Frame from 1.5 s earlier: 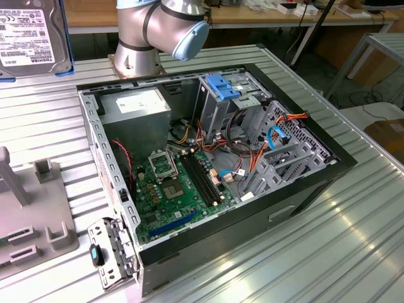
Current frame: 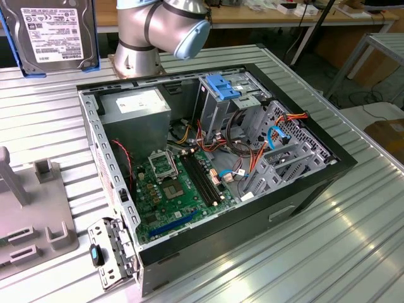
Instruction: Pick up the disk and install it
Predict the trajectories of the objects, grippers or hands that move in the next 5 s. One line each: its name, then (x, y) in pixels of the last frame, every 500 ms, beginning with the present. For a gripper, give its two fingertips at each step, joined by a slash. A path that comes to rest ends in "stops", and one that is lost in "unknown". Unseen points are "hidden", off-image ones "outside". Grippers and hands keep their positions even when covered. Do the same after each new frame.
hard disk in blue caddy: (49, 10) (53, 10) (62, 10) (68, 9) (72, 9) (84, 9) (96, 9) (107, 9) (117, 9) (124, 9) (129, 9)

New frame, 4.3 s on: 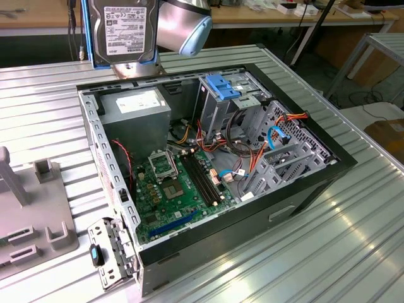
hard disk in blue caddy: (122, 9) (127, 9) (131, 9) (135, 9) (138, 9) (143, 10) (155, 11) (165, 14) (174, 20) (184, 30) (192, 38)
gripper: outside outside outside outside outside outside outside outside outside/(164, 2) (166, 3)/(174, 12) (177, 13)/(185, 23)

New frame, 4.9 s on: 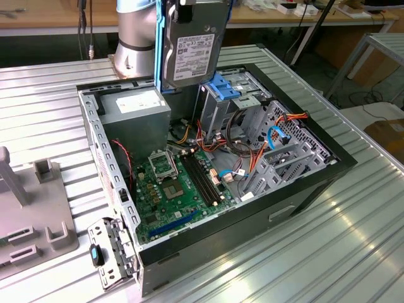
hard disk in blue caddy: (191, 37) (197, 43) (202, 49) (208, 55) (212, 59) (213, 58) (214, 58) (216, 58) (226, 58) (236, 58) (234, 59)
gripper: (174, 10)/(182, 20) (180, 17)/(189, 27) (186, 24)/(196, 34) (193, 31)/(203, 42) (194, 33)/(204, 44) (194, 33)/(204, 44) (194, 33)/(204, 44) (199, 33)/(209, 44) (210, 32)/(220, 43) (222, 34)/(233, 44) (218, 34)/(228, 45)

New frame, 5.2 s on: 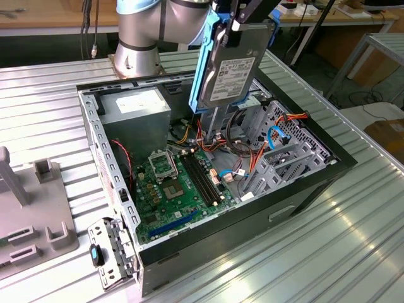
hard disk in blue caddy: (234, 60) (248, 60) (262, 59) (276, 59) (290, 58) (301, 66) (311, 76) (320, 86) (326, 93) (324, 96) (322, 99)
gripper: (219, 34)/(229, 45) (238, 33)/(248, 43) (256, 31)/(266, 41) (266, 30)/(277, 40) (271, 30)/(281, 39) (307, 46)/(319, 56) (321, 56)/(334, 68) (334, 66)/(348, 78) (334, 66)/(348, 78) (334, 72)/(348, 84) (335, 74)/(348, 86)

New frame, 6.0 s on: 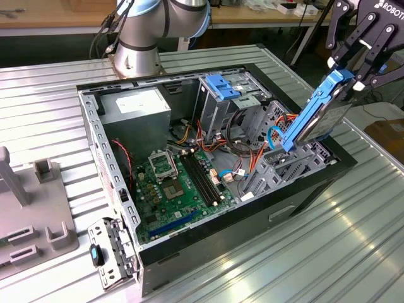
hard disk in blue caddy: (319, 106) (316, 109) (313, 111) (310, 114) (308, 117) (305, 120) (303, 122) (302, 122) stops
gripper: (328, 83)/(341, 95) (326, 84)/(339, 97) (322, 90)/(334, 102) (316, 93)/(328, 106) (311, 100)/(323, 112) (308, 104)/(320, 116) (310, 101)/(322, 113) (309, 101)/(321, 113) (308, 102)/(320, 114) (308, 102)/(319, 114) (305, 104)/(317, 117)

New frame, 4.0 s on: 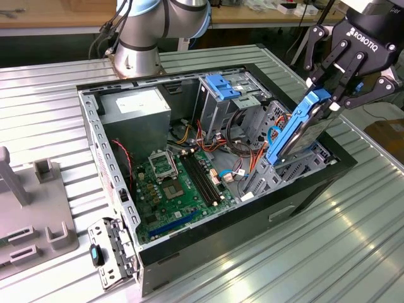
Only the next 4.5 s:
hard disk in blue caddy: (301, 122) (301, 123) (300, 124) (299, 125) (299, 125) (298, 126) (296, 130) (290, 137) (285, 145) (282, 149)
gripper: (308, 102)/(320, 114) (308, 102)/(319, 114) (305, 104)/(317, 117) (305, 104)/(317, 117) (304, 104)/(316, 116) (304, 104)/(316, 116) (300, 111)/(311, 123) (294, 119)/(305, 131) (290, 128)/(300, 140) (287, 134)/(297, 146)

